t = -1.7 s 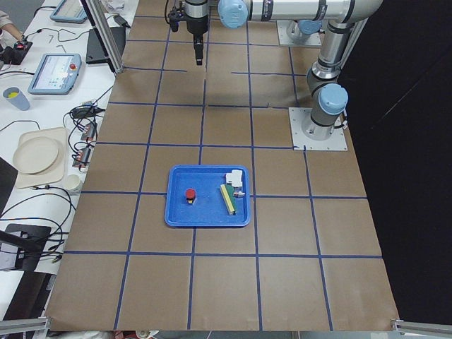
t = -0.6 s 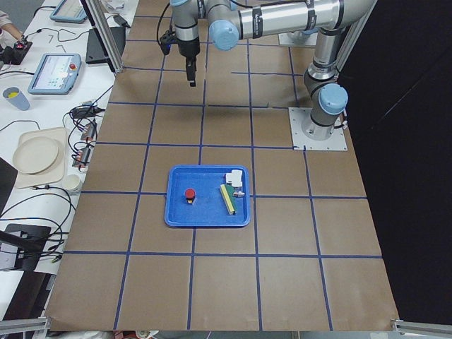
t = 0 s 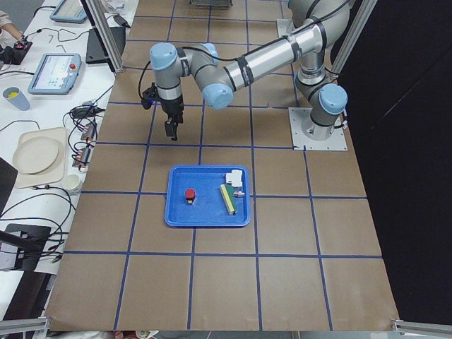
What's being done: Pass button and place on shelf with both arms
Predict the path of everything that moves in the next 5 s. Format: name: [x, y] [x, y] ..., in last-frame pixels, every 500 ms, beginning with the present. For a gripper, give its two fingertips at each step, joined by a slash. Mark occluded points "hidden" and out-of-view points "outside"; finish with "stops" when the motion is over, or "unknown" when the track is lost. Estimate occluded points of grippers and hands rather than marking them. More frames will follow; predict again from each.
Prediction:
red push button: [190, 196] [190, 196] [190, 196] [191, 185] [193, 170] [195, 152] [197, 91] hidden hidden hidden hidden
robot's left gripper: [175, 141]/[180, 125] [174, 185]/[184, 167] [182, 203]/[192, 185] [188, 203]/[197, 186] [190, 198]/[195, 189] [195, 158]/[199, 150] [199, 89]/[202, 80] [199, 41]/[199, 30] [207, 22]/[206, 12] [216, 6]/outside [218, 4]/outside

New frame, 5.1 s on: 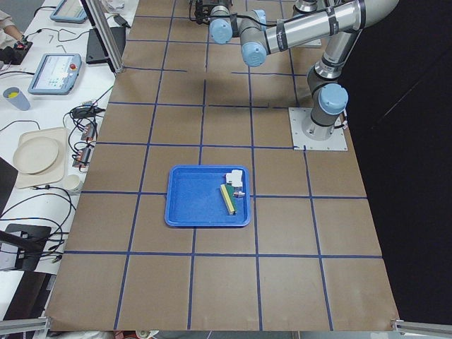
robot's right gripper: outside outside outside outside [212, 2]/[231, 2] [214, 1]/[234, 1] outside outside [218, 0]/outside outside outside

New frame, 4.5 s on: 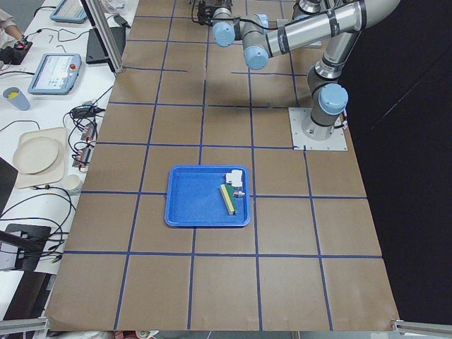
robot's left gripper: [220, 4]/outside [220, 4]/outside [220, 4]/outside [220, 4]/outside [220, 3]/outside [220, 3]/outside [220, 3]/outside [220, 3]/outside [220, 4]/outside [216, 11]/outside [202, 38]/[199, 16]
robot's right gripper: outside outside outside [220, 1]/[239, 1] [220, 1]/[239, 0] [220, 1]/[237, 0] outside outside outside outside outside

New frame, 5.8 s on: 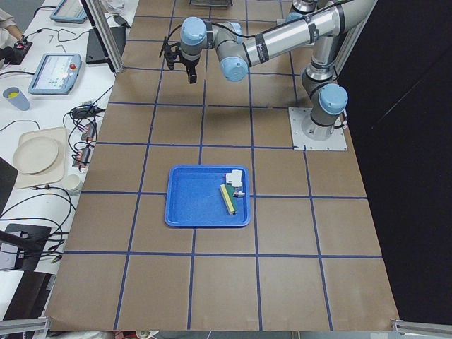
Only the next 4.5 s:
robot's left gripper: [190, 80]/[186, 61] [189, 84]/[187, 67] [194, 65]/[195, 50] [203, 64]/[204, 50] [201, 66]/[202, 52] [200, 66]/[201, 52] stops

